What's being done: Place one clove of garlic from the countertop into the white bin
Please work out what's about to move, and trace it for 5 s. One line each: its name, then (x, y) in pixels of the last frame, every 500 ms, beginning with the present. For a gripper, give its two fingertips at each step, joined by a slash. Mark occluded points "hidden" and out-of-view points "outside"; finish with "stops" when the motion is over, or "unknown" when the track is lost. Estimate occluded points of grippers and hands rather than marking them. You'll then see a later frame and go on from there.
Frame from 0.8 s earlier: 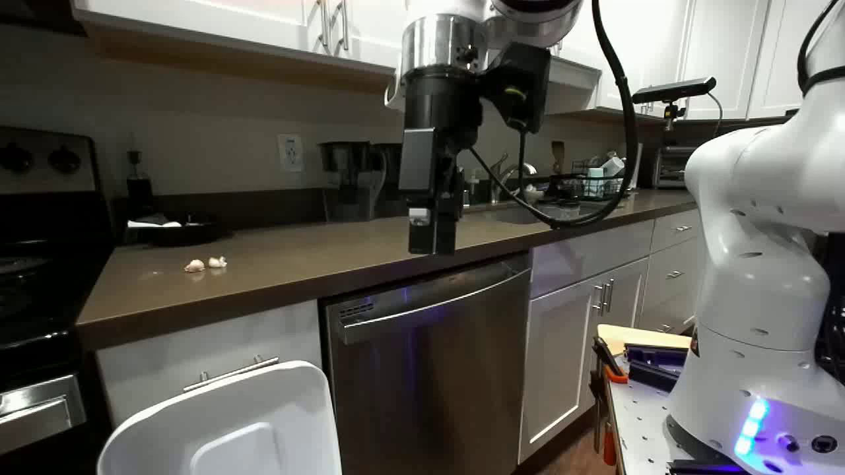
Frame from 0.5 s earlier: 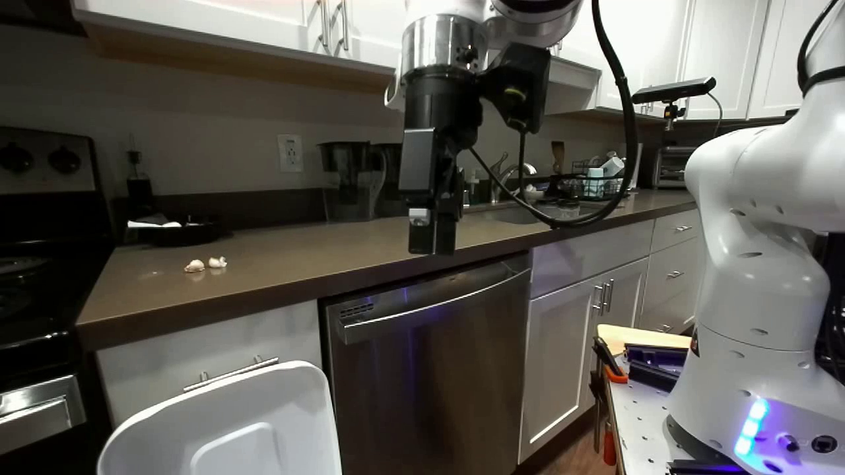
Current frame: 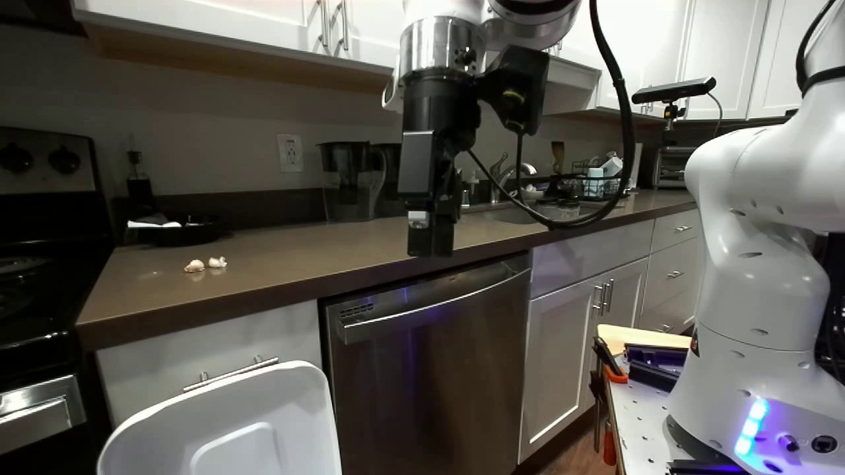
gripper: (443, 258)/(421, 258) (359, 279)/(334, 290) (247, 274)/(209, 284) (215, 248)/(181, 262) (200, 243)/(166, 259) (222, 242)/(198, 263) (228, 242)/(202, 261) (225, 248)/(202, 265) (226, 259)/(208, 272) (219, 261)/(208, 268) (214, 257)/(209, 261)

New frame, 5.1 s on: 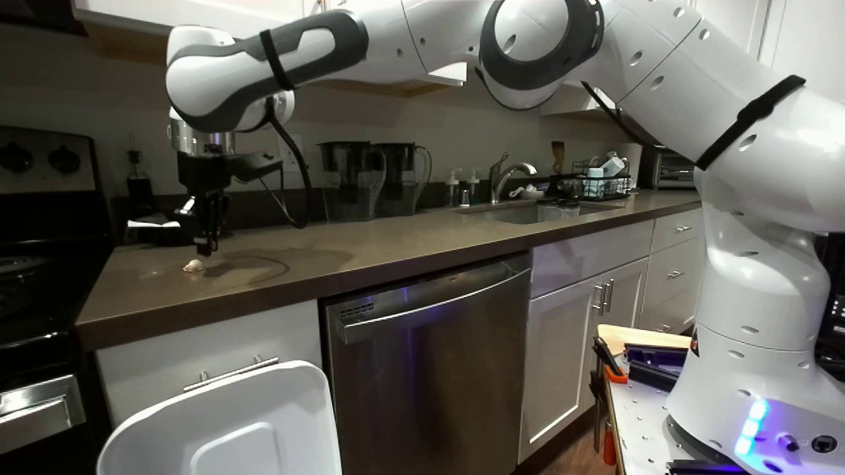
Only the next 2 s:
garlic clove: (207, 253) (188, 212) (201, 200) (228, 215) hidden
gripper: (211, 251)/(206, 254) (187, 201)/(180, 203) (207, 191)/(198, 191) (246, 230)/(238, 231) (262, 255)/(238, 259)

